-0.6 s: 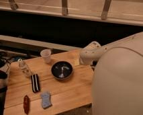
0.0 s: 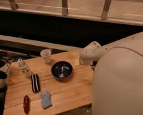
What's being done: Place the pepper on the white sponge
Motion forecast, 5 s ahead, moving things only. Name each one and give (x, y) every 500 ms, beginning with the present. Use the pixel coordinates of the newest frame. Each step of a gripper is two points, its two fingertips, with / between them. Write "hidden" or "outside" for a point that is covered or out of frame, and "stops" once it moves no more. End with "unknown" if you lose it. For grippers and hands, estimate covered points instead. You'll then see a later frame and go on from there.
robot's right gripper: (76, 66)/(91, 64) (76, 66)/(91, 64) (76, 66)/(91, 64) (76, 66)/(91, 64) (76, 67)/(91, 64) (77, 68)/(88, 66) (76, 70)/(91, 66) (74, 72)/(91, 68) (73, 71)/(90, 65) (58, 72)/(74, 65) (51, 73)/(68, 66)

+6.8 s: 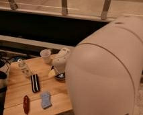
robot's right gripper: (51, 77)/(68, 69) (50, 77)/(66, 69) (44, 80)/(59, 69) (34, 85)/(48, 72) (35, 87)/(49, 73) (35, 88)/(50, 75) (34, 89)/(48, 76) (29, 89)/(41, 75) (30, 91)/(42, 76) (29, 94)/(41, 78) (30, 94)/(41, 78)

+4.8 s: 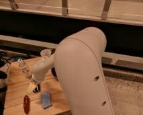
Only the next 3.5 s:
robot's right gripper: (29, 94)/(41, 78) (29, 95)/(40, 79) (26, 100)/(38, 83) (23, 105)/(36, 87) (24, 105)/(37, 87) (25, 106)/(38, 88) (24, 107)/(36, 89) (21, 110)/(32, 91)

